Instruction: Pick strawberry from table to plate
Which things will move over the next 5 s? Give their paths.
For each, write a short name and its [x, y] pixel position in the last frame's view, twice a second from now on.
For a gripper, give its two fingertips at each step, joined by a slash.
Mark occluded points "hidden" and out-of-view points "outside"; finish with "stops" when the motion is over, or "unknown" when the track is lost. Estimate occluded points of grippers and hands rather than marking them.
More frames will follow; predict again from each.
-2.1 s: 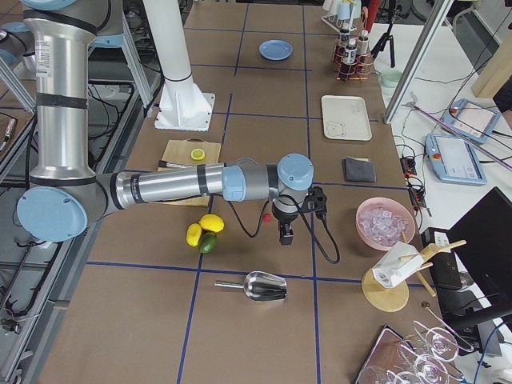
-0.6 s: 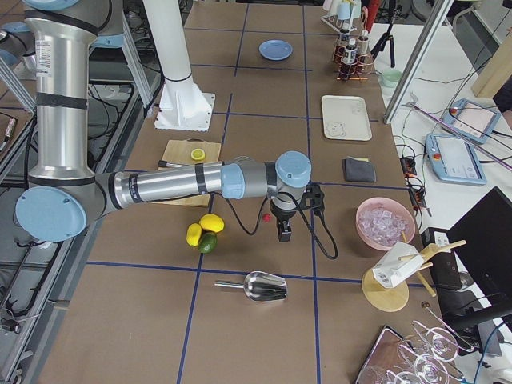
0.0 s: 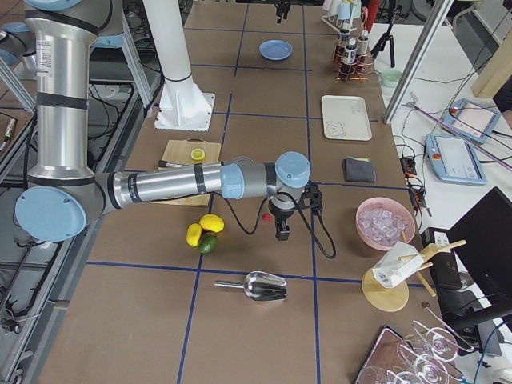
blue plate: [275, 50] [275, 50] [275, 50] [276, 52] [277, 58] [278, 63] [277, 76] [273, 97] [272, 105] [271, 109] [271, 112]
robot's left gripper: [284, 21]/[278, 24] [284, 32]/[279, 37] [283, 39]/[278, 44] [281, 43]/[276, 47] [280, 46]/[279, 47] [282, 48]/[281, 48] [275, 72]/[275, 72] [271, 91]/[271, 91] [271, 98]/[271, 98] stops
robot's right gripper: [275, 210]/[279, 235] [274, 209]/[278, 234] [274, 209]/[278, 234] [273, 209]/[278, 234] [273, 209]/[277, 234] [273, 208]/[278, 233] [274, 207]/[279, 232] [275, 206]/[280, 230] [275, 205]/[280, 230] [275, 204]/[281, 228] [274, 198]/[279, 222]

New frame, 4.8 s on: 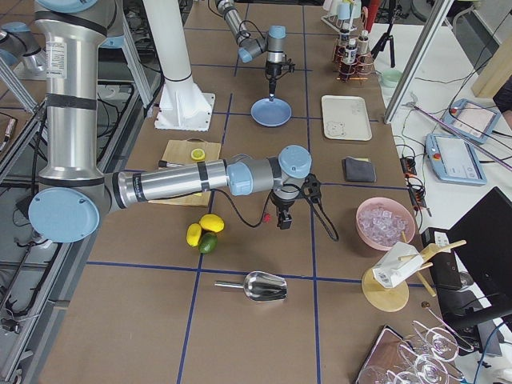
small red strawberry: [266, 218] [266, 218] [266, 218] [266, 218] [266, 218] [269, 202] [272, 171] [271, 139] [270, 106] [272, 109] [273, 111]
robot's left gripper: [271, 101]/[271, 102] [272, 96]/[272, 98] [272, 95]/[272, 97] [272, 95]/[272, 97] [272, 94]/[272, 97] [272, 94]/[272, 96] [272, 93]/[272, 95] [274, 85]/[273, 87] [273, 68]/[272, 70] [273, 63]/[271, 64] [273, 63]/[271, 64]
robot's right gripper: [274, 201]/[280, 225] [271, 198]/[275, 220] [269, 205]/[271, 225] [268, 206]/[269, 225] [266, 211]/[267, 224] [267, 207]/[267, 214] [275, 163]/[275, 170] [270, 121]/[269, 126] [270, 104]/[268, 109] [271, 108]/[269, 112] [273, 111]/[271, 115]

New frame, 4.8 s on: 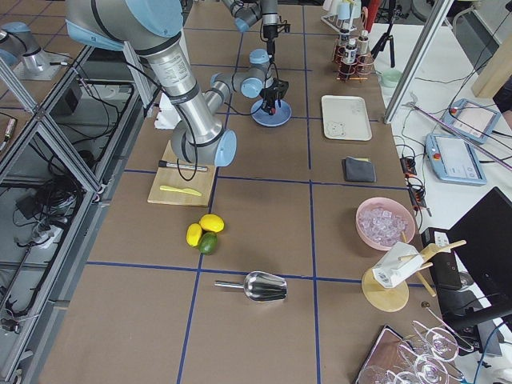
robot's left gripper: [273, 63]/[271, 64] [273, 63]/[271, 64] [272, 63]/[270, 64] [275, 56]/[272, 58] [281, 34]/[275, 37] [282, 15]/[276, 18] [282, 3]/[277, 7] outside outside outside outside
robot's right gripper: [273, 111]/[271, 115] [273, 112]/[271, 116] [275, 105]/[269, 116] [276, 111]/[270, 126] [278, 145]/[276, 163] [278, 187]/[279, 211] [269, 220]/[272, 246] [270, 221]/[274, 248] stops

